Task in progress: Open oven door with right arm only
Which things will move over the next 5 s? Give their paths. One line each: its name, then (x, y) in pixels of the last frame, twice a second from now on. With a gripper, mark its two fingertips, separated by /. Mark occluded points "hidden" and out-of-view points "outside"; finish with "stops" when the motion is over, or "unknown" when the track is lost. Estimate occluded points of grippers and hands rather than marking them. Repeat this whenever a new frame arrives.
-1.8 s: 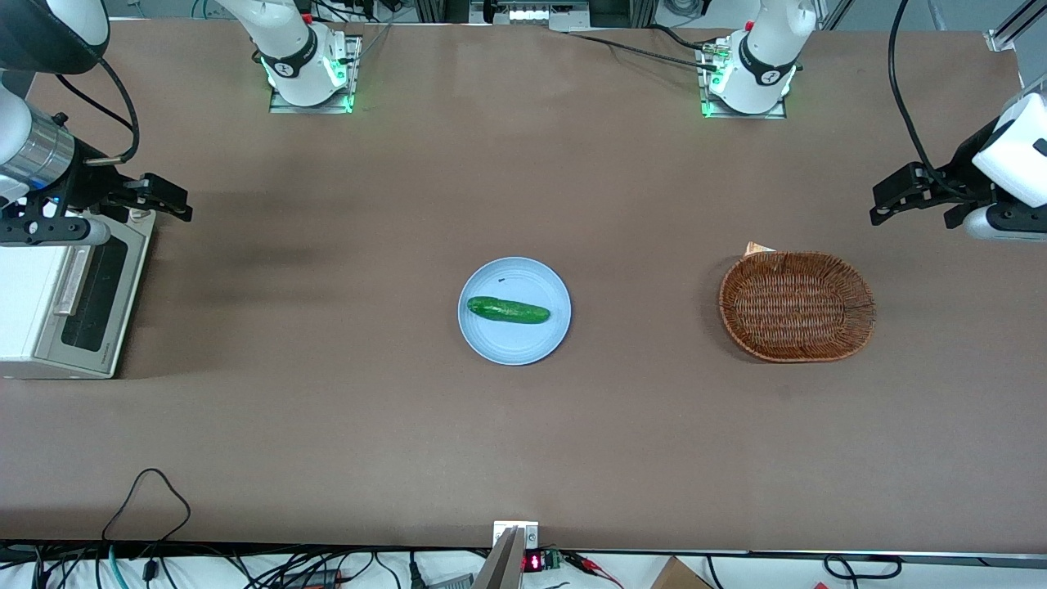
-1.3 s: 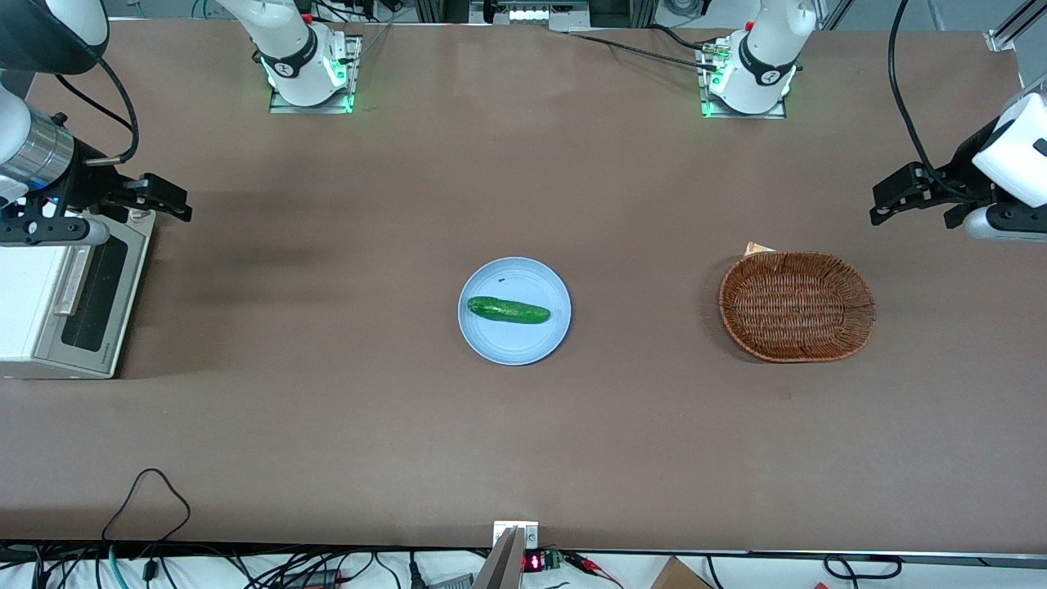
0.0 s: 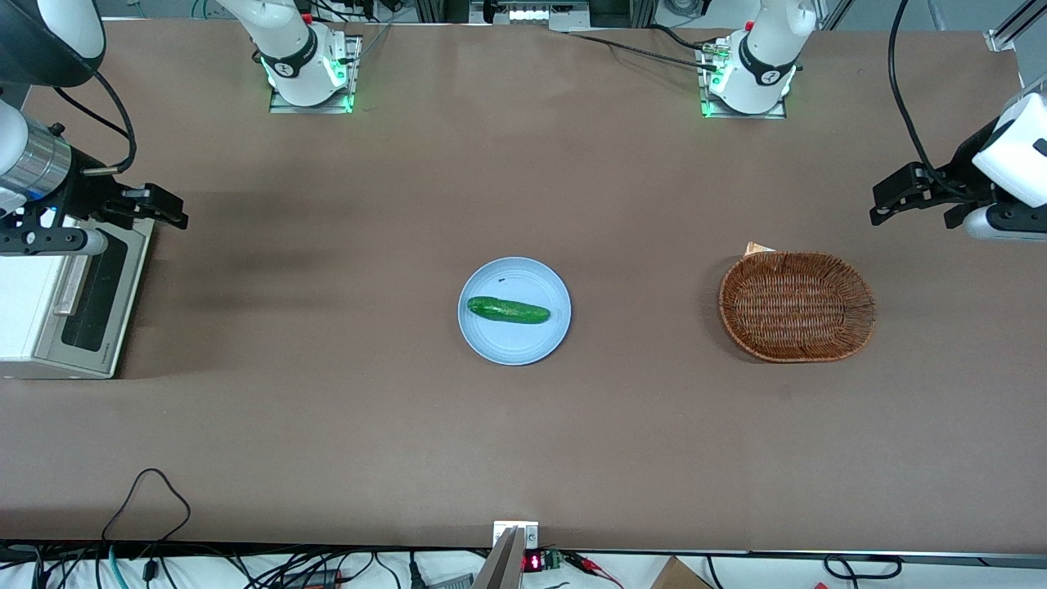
gripper: (133, 223)/(183, 222) (160, 223)/(166, 223) (161, 221)/(165, 221) (131, 199)/(134, 199) (97, 208)/(99, 209) (63, 254)/(64, 254) (64, 272)/(65, 272) (68, 275)/(69, 275) (68, 279)/(69, 279) (71, 280)/(71, 280) (87, 283)/(87, 283)

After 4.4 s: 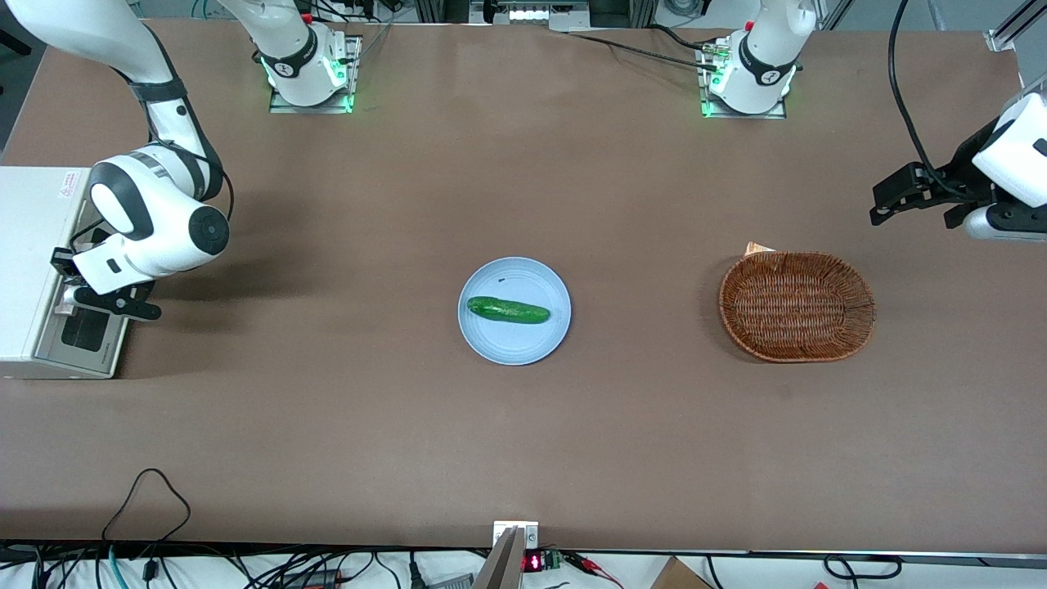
toaster oven door: (93, 294) (98, 294) (112, 294) (132, 296) (149, 300) (157, 302) stops
gripper: (70, 280)/(70, 280) (81, 283)/(82, 283) (112, 289)/(112, 289) (160, 299)/(161, 300) (188, 307)/(189, 307) (198, 310)/(198, 310) (203, 309)/(204, 309) (210, 306)/(211, 306) (218, 301)/(229, 303) (199, 267)/(249, 276) (172, 230)/(228, 240)

